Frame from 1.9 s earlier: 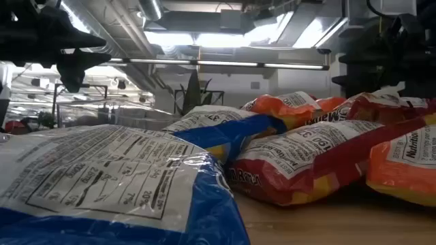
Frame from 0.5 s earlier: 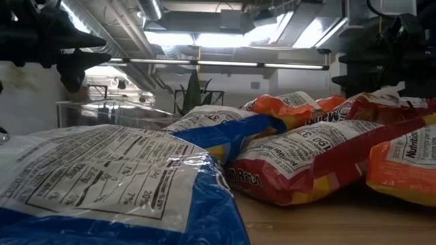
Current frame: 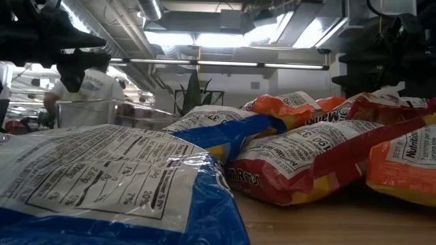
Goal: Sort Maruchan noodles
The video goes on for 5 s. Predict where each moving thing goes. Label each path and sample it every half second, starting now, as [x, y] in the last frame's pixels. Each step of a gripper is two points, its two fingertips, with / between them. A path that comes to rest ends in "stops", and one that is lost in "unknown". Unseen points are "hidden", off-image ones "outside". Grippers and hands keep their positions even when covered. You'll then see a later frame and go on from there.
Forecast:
robot's left gripper: [109, 57]/[105, 44] [113, 62]/[111, 49] [114, 63]/[114, 51] [114, 50]/[113, 37] [107, 15]/[103, 1] outside outside outside outside outside outside
robot's right gripper: [339, 61]/[333, 80] [335, 49]/[331, 71] outside/[342, 17] [316, 4]/[313, 28] outside/[281, 9] outside/[292, 8] [341, 45]/[354, 69] [345, 116]/[366, 129] [353, 149]/[374, 163] [356, 161]/[368, 172] [343, 142]/[343, 143]

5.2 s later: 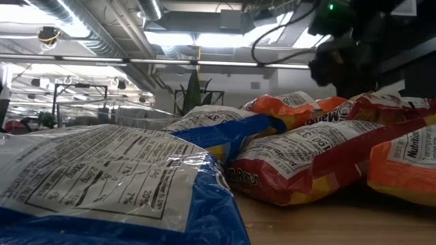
orange ramen packet: hidden [317, 83] [332, 97] hidden hidden hidden hidden hidden hidden hidden hidden
robot's right gripper: [340, 121]/[341, 121] [311, 84]/[311, 84] [328, 97]/[329, 97] [321, 116]/[323, 117] [322, 129]/[324, 130] [309, 122]/[323, 128] [328, 119]/[334, 120] [338, 132]/[339, 132] [321, 143]/[322, 143] [317, 109]/[318, 109] [301, 54]/[303, 58]

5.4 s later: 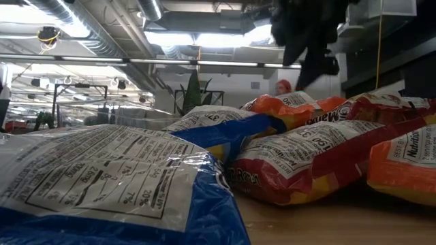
blue ramen packet: [109, 194] [109, 194] [102, 193] [98, 193] stops
dark red ramen packet: [316, 161] [316, 160] [322, 161] [325, 162] stops
orange ramen packet: [411, 165] [413, 165] [418, 167] [421, 168] stops
orange ramen packet: [293, 112] [287, 111] [285, 114] [299, 94] [317, 80] [343, 89] hidden hidden hidden hidden hidden
robot's right gripper: [283, 71]/[295, 94] [270, 123]/[295, 153] [272, 132]/[275, 136] [278, 98]/[278, 98] [320, 72]/[320, 72] [352, 88]/[352, 88] [351, 117]/[351, 117] [347, 122]/[357, 124] [340, 103]/[349, 105] [357, 128]/[359, 128] [362, 140]/[363, 140]

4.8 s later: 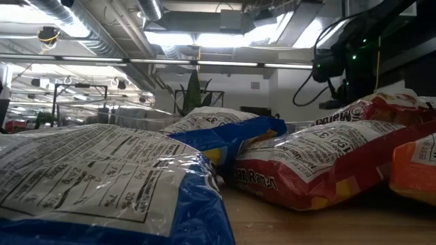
blue ramen packet: [95, 193] [95, 193] [95, 193] [92, 193] [89, 193] [85, 192] [80, 192] [75, 192] stops
blue ramen packet: [218, 135] [218, 135] [218, 135] [216, 134] [214, 133] [212, 133] [210, 134] stops
dark red ramen packet: [328, 163] [328, 163] [328, 163] [327, 164] [326, 165] [328, 168] [331, 172] [334, 176] stops
dark red ramen packet: [379, 115] [379, 115] [379, 115] [376, 113] [372, 111] [355, 97] [335, 79] [315, 61] [331, 110] [338, 130] [339, 126]
robot's right gripper: [362, 138]/[362, 138] [347, 127]/[350, 127] [318, 50]/[328, 60] [336, 68]/[366, 95] [325, 129]/[366, 160] [329, 142]/[340, 151] [306, 114]/[306, 115] [296, 89]/[297, 89] [317, 107]/[337, 125] [324, 122]/[346, 143] [334, 134]/[336, 136]

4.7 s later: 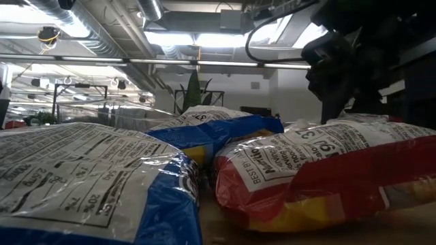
dark red ramen packet: [339, 130] [339, 123] [266, 66] [257, 97] [258, 125] hidden hidden hidden hidden hidden hidden
robot's right gripper: [326, 128]/[343, 145] [332, 122]/[332, 122] [267, 65]/[267, 65] [260, 92]/[260, 92] [256, 121]/[256, 121] [254, 120]/[260, 123] [271, 78]/[273, 84] [337, 109]/[340, 118] [326, 158]/[339, 174] [340, 166]/[344, 172] [334, 116]/[337, 121]

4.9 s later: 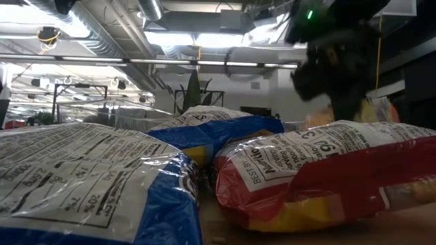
orange and yellow ramen packet: [351, 118] [322, 83] [325, 101] [317, 115] [315, 123] [318, 125] hidden hidden hidden hidden hidden
robot's right gripper: [341, 131]/[344, 136] [317, 77]/[322, 80] [329, 97]/[335, 99] [322, 110]/[327, 112] [312, 118]/[324, 121] [309, 112]/[328, 119] [319, 92]/[337, 102] [361, 75]/[377, 94] outside outside outside

